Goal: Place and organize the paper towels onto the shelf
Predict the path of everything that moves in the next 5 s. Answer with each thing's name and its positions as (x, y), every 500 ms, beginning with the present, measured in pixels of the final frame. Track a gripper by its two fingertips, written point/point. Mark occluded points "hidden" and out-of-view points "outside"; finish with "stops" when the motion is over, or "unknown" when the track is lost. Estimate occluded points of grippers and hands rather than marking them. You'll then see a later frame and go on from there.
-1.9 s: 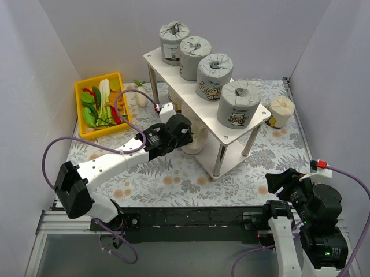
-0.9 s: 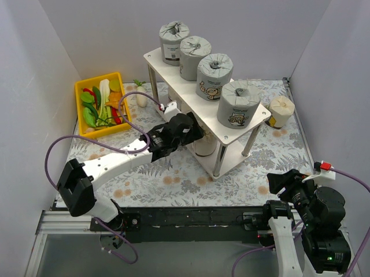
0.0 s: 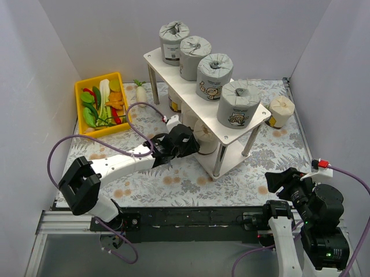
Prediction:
cream wrapped paper roll with colorful label: (279, 112) (279, 112) (279, 112) (279, 112) (279, 112) (279, 112) (278, 117) (275, 134) (268, 157) (253, 166) (246, 168)
robot's left gripper: (189, 149)/(198, 146) (190, 144)/(200, 141) (166, 140)/(183, 136) (143, 148)/(165, 149) (140, 145)/(162, 147) (137, 145)/(159, 146) (136, 145)/(158, 145) (136, 145)/(159, 146) stops
robot's right gripper: (267, 173)/(279, 176) (265, 168)/(277, 171) (272, 140)/(284, 146) (277, 116)/(288, 124) (284, 104)/(292, 113) (285, 107)/(293, 116) (286, 110)/(290, 115) (285, 135)/(290, 139) (278, 154)/(284, 158) (261, 160)/(266, 163) (257, 157)/(261, 160)

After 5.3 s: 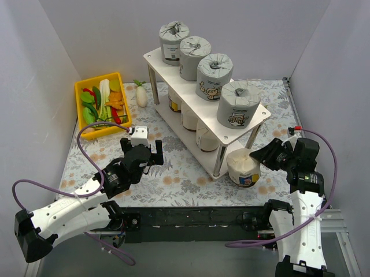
cream wrapped paper roll with colorful label: (243, 167) (261, 185) (264, 186) (263, 186) (262, 184) (257, 179) (251, 172) (244, 162) (238, 158) (229, 155) (227, 155)
robot's right gripper: (251, 153)/(255, 155) (249, 158)/(255, 162) (272, 157)/(285, 166) (271, 174)/(285, 184) (268, 179)/(279, 186) (265, 176)/(271, 180) (260, 168)/(266, 171) (255, 161)/(260, 164) (246, 157)/(250, 160) (240, 148)/(247, 154) (240, 157)/(243, 160)

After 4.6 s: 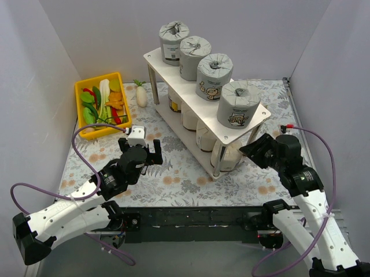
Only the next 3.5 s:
robot's left gripper: (138, 146)/(160, 147) (138, 146)/(160, 147) (137, 146)/(160, 147) (138, 147)/(160, 148) (138, 145)/(160, 147) (126, 120)/(144, 127) (111, 126)/(124, 137) (110, 127)/(123, 139)
robot's right gripper: (241, 148)/(247, 154) (238, 160)/(240, 162) (234, 157)/(236, 159) (239, 152)/(241, 154) (248, 140)/(264, 150) (274, 129)/(295, 135) (273, 135)/(294, 136) (277, 137)/(297, 136)

